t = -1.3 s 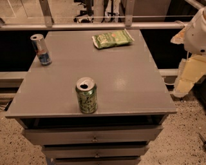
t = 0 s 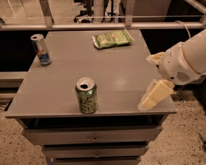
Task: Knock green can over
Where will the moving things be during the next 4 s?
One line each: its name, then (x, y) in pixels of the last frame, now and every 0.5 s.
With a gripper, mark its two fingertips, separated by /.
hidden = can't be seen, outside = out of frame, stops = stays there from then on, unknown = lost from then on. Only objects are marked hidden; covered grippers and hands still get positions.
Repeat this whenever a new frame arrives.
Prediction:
green can: (87, 95) (87, 95) (87, 95) (85, 94) (84, 92) (82, 87) (80, 76) (78, 67) (76, 67)
robot gripper: (141, 108)/(146, 59) (122, 112)/(130, 63) (104, 116)/(114, 68) (92, 113)/(105, 67) (81, 109)/(96, 66) (73, 100)/(89, 61) (70, 83)/(87, 49) (70, 68)/(88, 39) (81, 69)/(97, 39)

